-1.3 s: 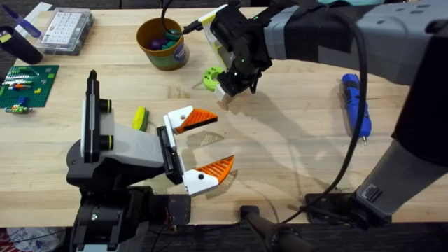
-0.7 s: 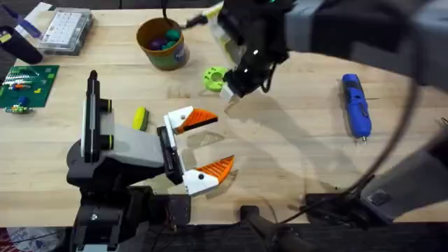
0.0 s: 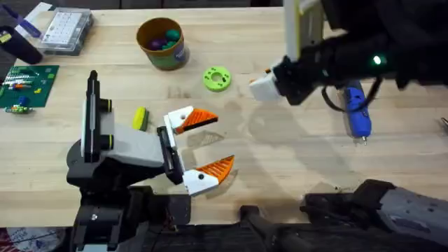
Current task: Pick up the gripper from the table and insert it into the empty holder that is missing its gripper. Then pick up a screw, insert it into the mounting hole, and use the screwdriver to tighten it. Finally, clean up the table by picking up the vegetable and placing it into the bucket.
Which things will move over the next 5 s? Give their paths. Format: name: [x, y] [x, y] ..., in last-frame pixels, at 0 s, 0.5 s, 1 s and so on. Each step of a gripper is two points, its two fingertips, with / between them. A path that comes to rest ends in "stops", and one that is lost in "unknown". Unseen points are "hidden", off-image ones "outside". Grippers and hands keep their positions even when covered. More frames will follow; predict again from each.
robot's right gripper: [253, 87]/[265, 77] [237, 88]/[248, 80] [222, 88]/[232, 81] [215, 80]/[225, 73] [216, 82]/[226, 76] [215, 83]/[224, 76] [215, 82]/[224, 76] [220, 79]/[220, 79] [220, 79]/[220, 79] [218, 64]/[218, 64] [211, 46]/[211, 46]

